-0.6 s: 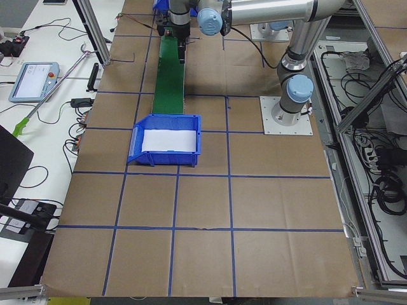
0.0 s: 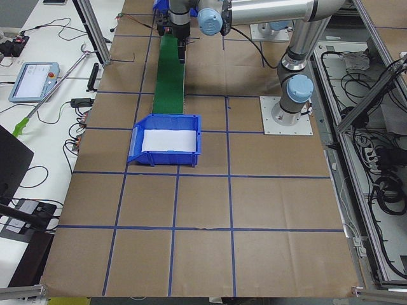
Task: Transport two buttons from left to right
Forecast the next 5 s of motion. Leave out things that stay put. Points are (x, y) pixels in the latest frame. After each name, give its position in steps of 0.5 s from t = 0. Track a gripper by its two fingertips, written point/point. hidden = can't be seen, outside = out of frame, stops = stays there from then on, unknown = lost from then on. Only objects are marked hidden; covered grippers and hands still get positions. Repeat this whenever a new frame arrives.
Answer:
robot's right gripper: (174, 22)/(175, 14) (175, 28)/(176, 20) (175, 31)/(176, 23) (175, 27)/(176, 23) outside outside outside outside (178, 1)/outside (177, 0)/outside outside

